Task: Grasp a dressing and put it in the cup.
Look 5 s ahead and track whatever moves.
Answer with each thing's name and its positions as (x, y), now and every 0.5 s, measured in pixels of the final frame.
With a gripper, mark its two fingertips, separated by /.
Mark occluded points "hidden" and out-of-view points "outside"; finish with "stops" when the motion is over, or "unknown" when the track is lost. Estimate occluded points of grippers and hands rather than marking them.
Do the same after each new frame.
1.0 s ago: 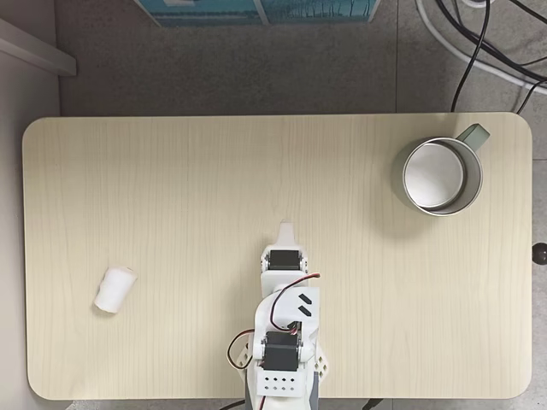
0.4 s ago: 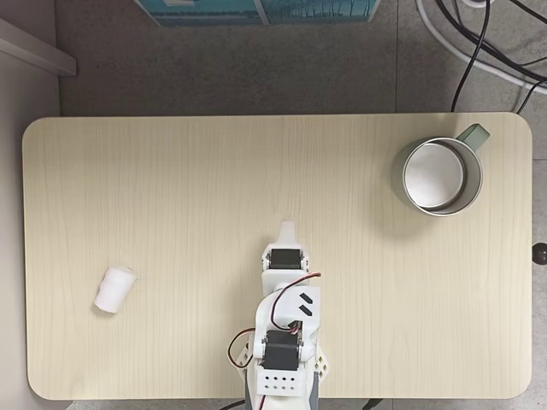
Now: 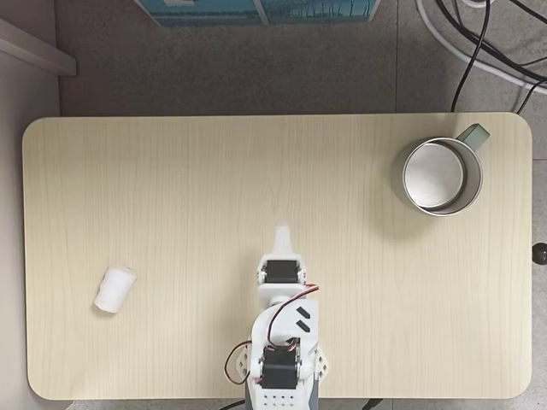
white rolled gauze dressing: (115, 290) (115, 290) hidden hidden (128, 295) hidden hidden hidden (441, 180) (452, 172) (433, 173)
white robot gripper: (282, 223)/(282, 227) (183, 231)/(188, 240) (99, 257)/(137, 296) (108, 272)/(141, 301) (118, 287)/(145, 306) (113, 285)/(135, 301) (194, 255)/(205, 271) (336, 210)/(332, 227) (452, 173)/(435, 191) (462, 164)/(445, 183) (485, 150)/(447, 184)

